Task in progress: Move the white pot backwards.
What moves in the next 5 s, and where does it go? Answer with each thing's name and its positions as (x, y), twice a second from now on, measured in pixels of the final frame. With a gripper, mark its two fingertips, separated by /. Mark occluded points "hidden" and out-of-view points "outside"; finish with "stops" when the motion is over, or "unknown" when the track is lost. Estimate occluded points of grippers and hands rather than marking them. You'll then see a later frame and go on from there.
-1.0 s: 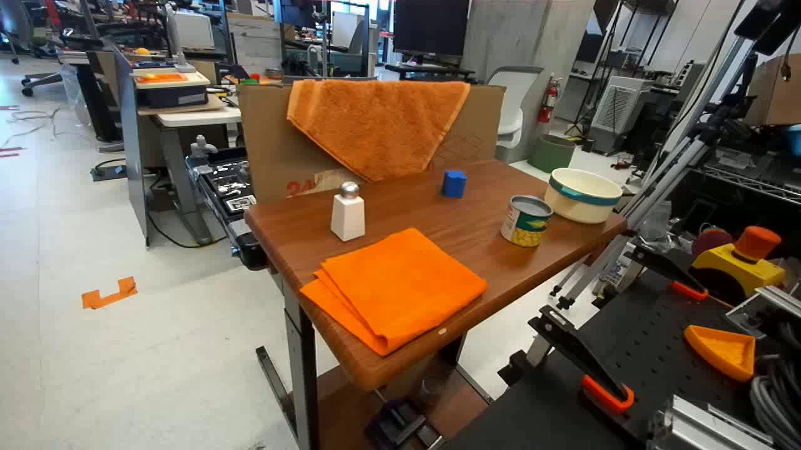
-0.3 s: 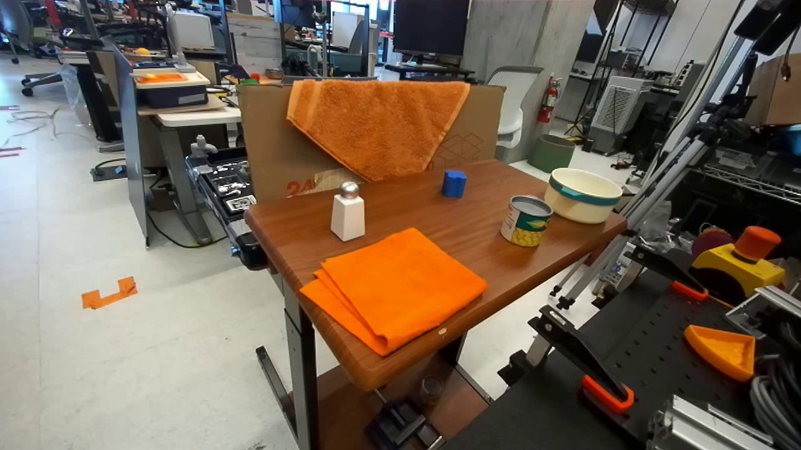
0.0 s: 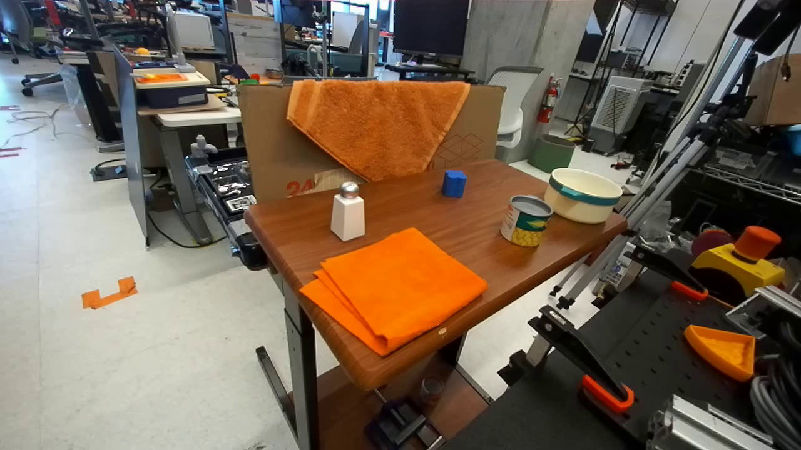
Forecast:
white pot with teal rim: (583, 196) (583, 196) (583, 196) (583, 196) (583, 196) (583, 196) (583, 196) (580, 187) (568, 159) (540, 143) (504, 138)
gripper: (762, 53)/(747, 40) (736, 60)/(709, 48) (664, 83)/(630, 76) (608, 120)/(570, 119) (587, 151)/(546, 153) (575, 172)/(533, 176) (563, 190)/(533, 194) (550, 196)/(543, 197) (542, 174)/(540, 174) (503, 124)/(500, 123) (474, 130)/(472, 129)

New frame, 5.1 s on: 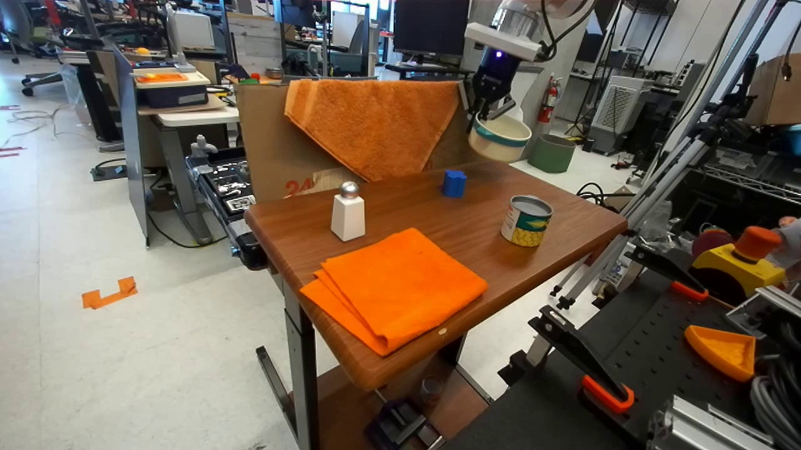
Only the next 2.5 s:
white pot with teal rim: (499, 138) (494, 161) stops
orange terry towel: (374, 122) (372, 122) (375, 122) (386, 118) (392, 119) (389, 124)
gripper: (472, 135)/(470, 134) (467, 160)/(465, 160) (476, 161)/(458, 154) (507, 127)/(469, 114) (557, 106)/(517, 98) (561, 108)/(520, 99)

